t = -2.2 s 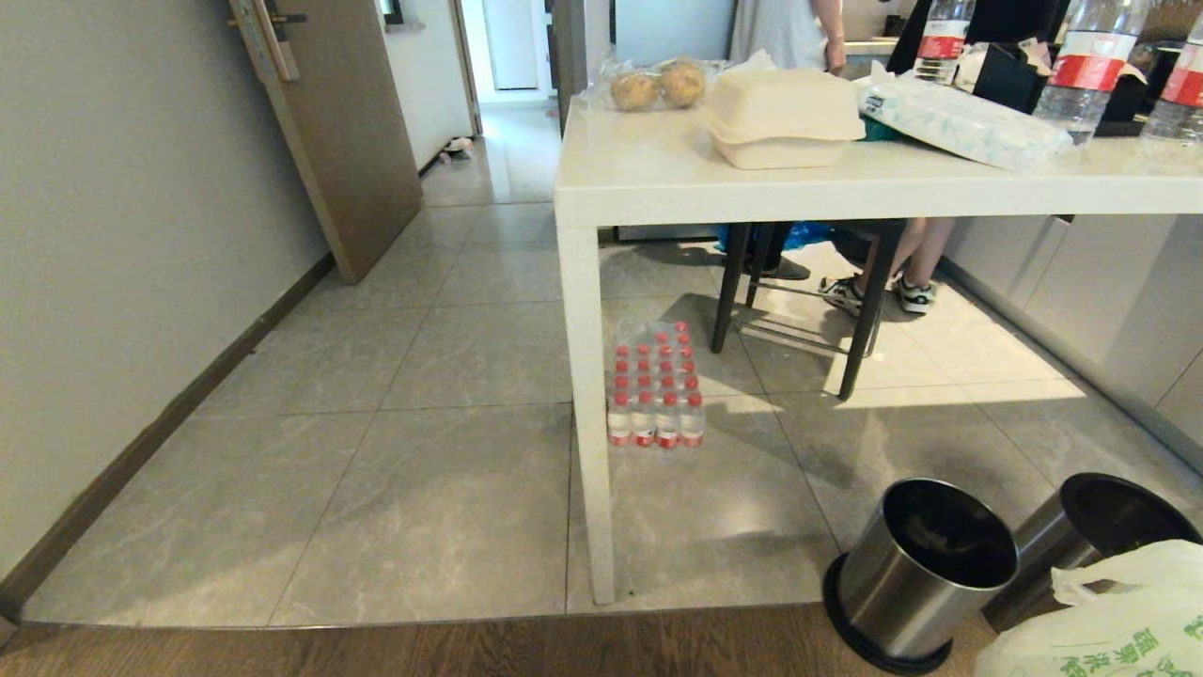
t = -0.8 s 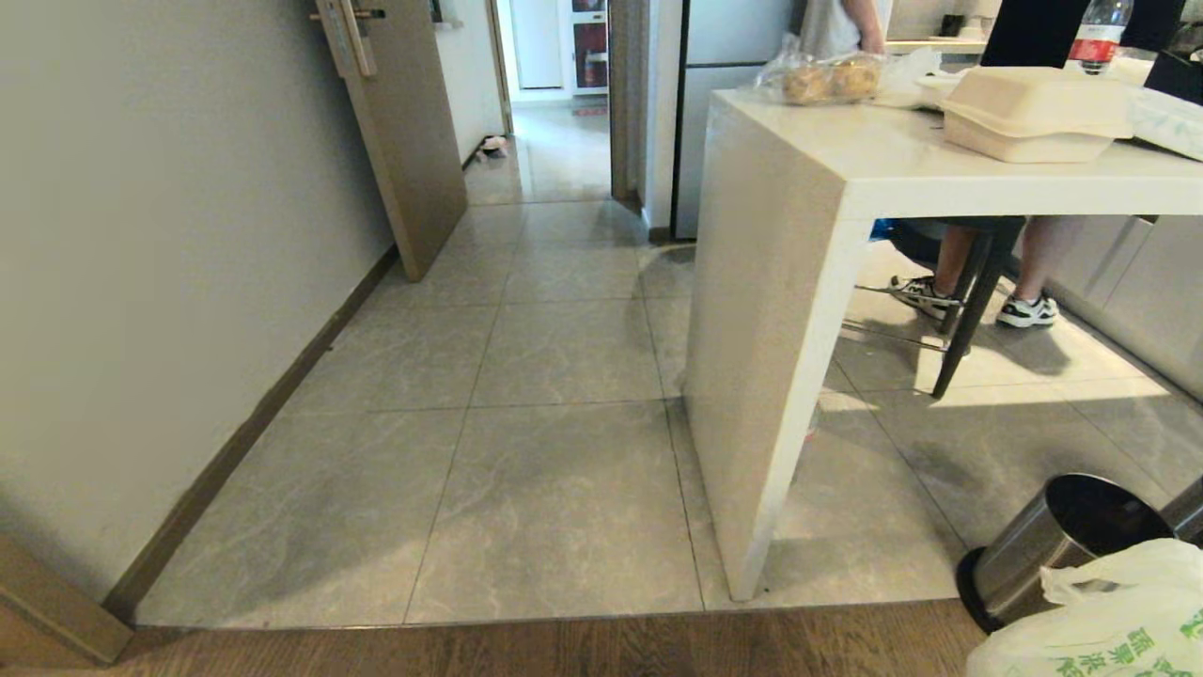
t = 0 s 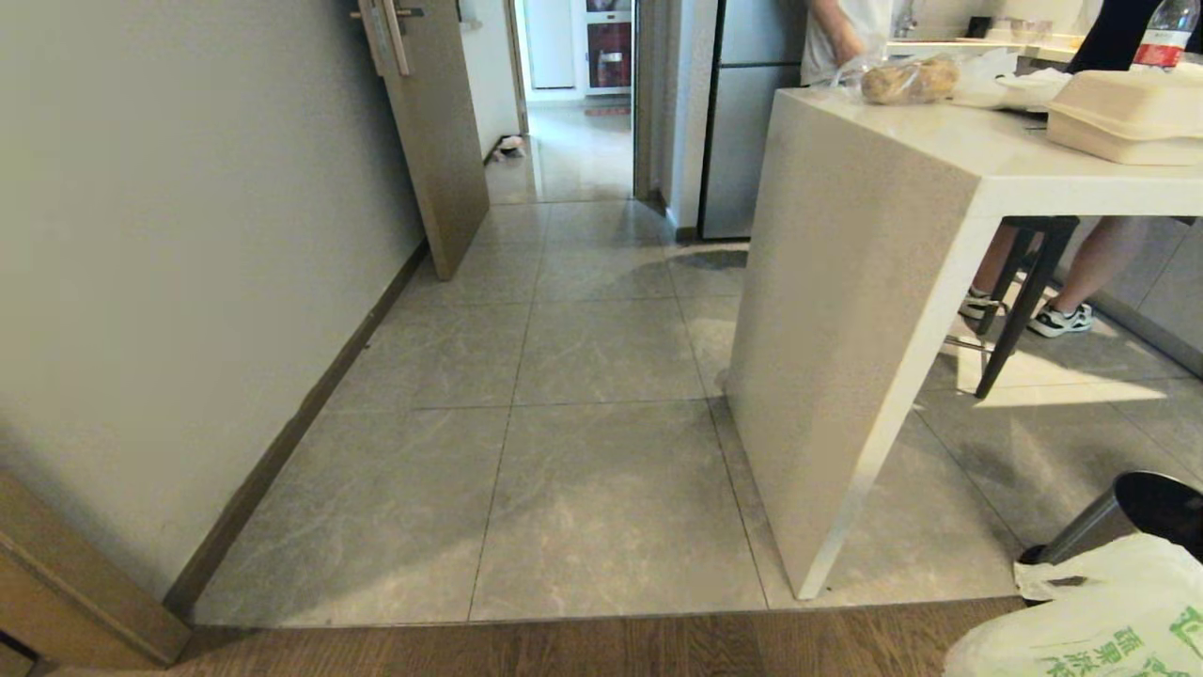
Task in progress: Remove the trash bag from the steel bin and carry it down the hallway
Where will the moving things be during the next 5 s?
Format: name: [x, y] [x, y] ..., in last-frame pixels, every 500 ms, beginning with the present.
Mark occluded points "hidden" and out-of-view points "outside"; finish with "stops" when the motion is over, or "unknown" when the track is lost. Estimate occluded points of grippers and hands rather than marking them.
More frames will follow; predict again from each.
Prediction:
white plastic bag with green print: [1094, 617] [1108, 622] [1110, 623] [1101, 622] [1074, 610] [1091, 617] [1104, 623] [1116, 628] [1128, 634] [1120, 631] [1112, 628]

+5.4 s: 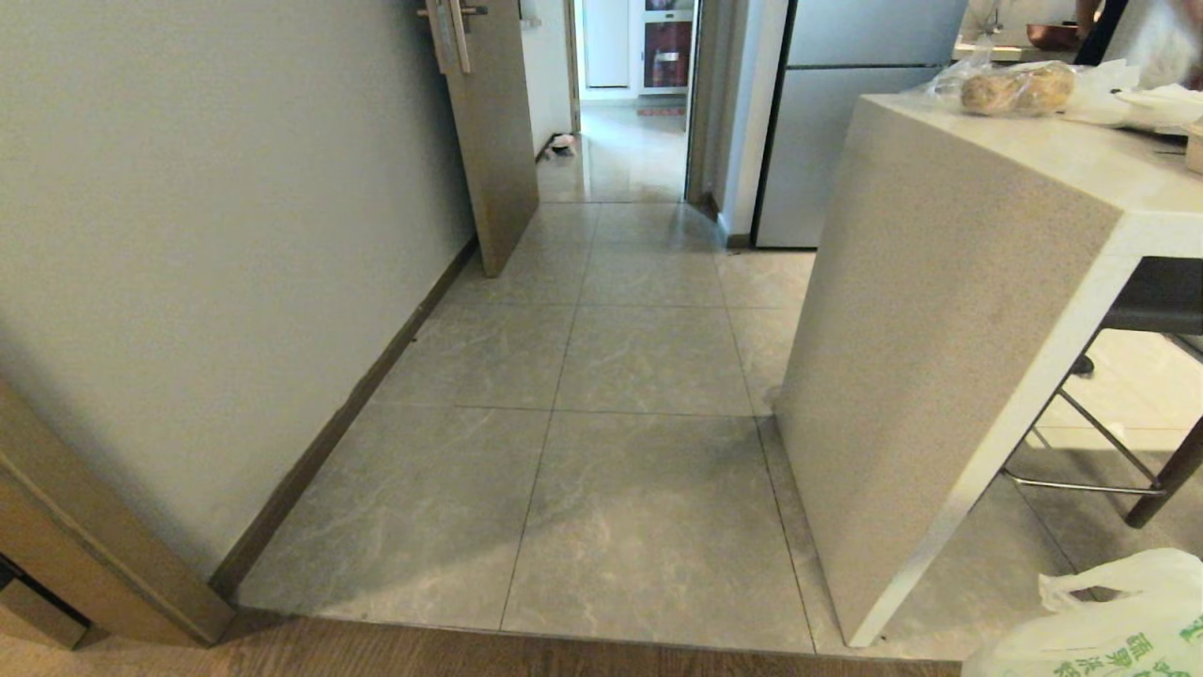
white plastic bag with green print: [1105, 626] [1119, 642] [1132, 658] [1139, 671] [1123, 670] [1115, 668] [1110, 667] stops

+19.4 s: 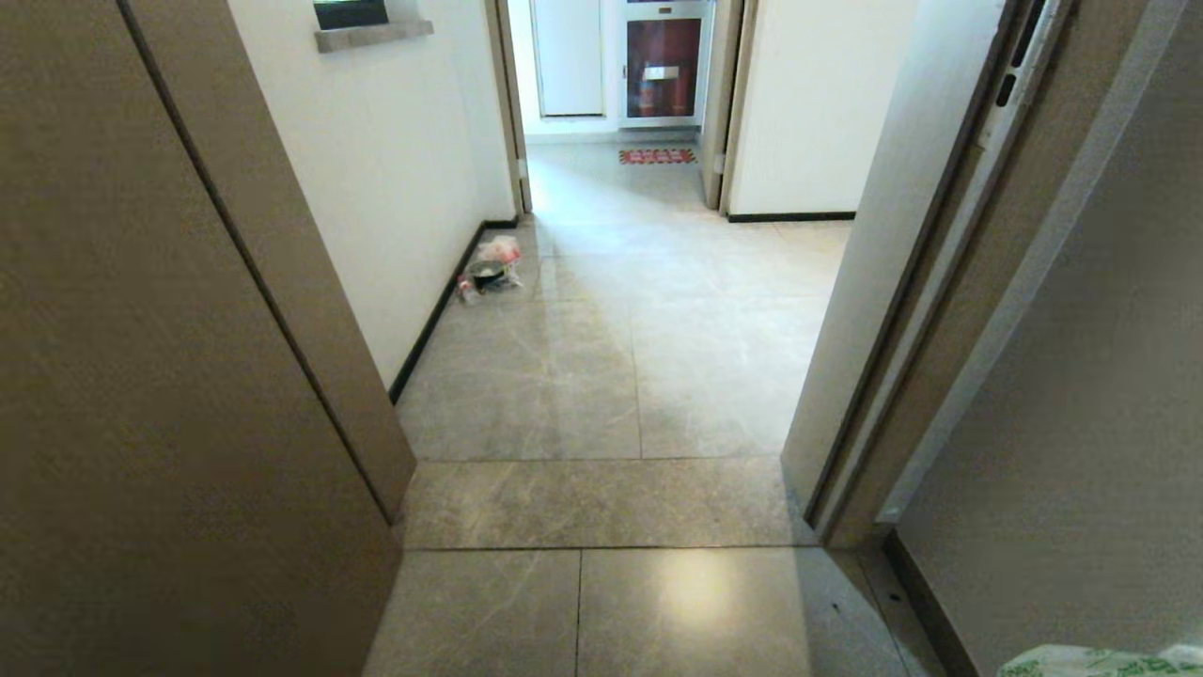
white plastic bag with green print: [1101, 662] [1103, 664] [1098, 662] [1108, 664] [1119, 667] [1126, 669] [1117, 669] [1122, 669] [1117, 668] [1111, 665] [1105, 663]

